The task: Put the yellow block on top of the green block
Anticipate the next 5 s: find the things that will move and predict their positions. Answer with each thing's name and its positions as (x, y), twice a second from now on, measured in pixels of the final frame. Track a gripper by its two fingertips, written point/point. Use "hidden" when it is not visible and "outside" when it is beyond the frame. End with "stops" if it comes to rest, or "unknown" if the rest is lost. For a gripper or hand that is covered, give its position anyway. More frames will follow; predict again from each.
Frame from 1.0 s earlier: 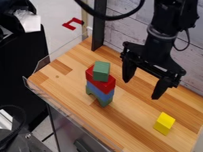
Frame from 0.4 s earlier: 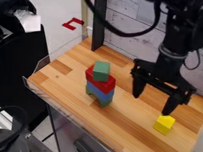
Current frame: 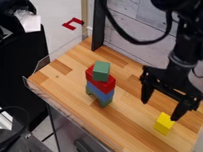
yellow cube: (164, 123) (164, 123) (164, 123) (164, 123) (164, 123) (162, 117) (157, 106) (141, 75) (120, 56) (106, 46) (98, 52)
black robot gripper: (144, 103)/(173, 120) (152, 111)/(180, 127) (152, 117)/(180, 133) (151, 119)/(178, 134) (149, 121)/(174, 135) (147, 115)/(170, 128) (145, 105)/(165, 116) (129, 76)/(151, 83) (108, 58)/(130, 63) (95, 49)/(116, 52) (88, 54)/(108, 58)

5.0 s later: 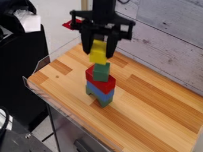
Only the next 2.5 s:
yellow cube: (98, 52) (99, 58) (102, 60) stops
black robot gripper: (88, 54)/(108, 58) (88, 59)/(109, 63) (91, 63)/(111, 66) (91, 63)/(114, 66) (88, 64)/(115, 68) (86, 65)/(115, 69)

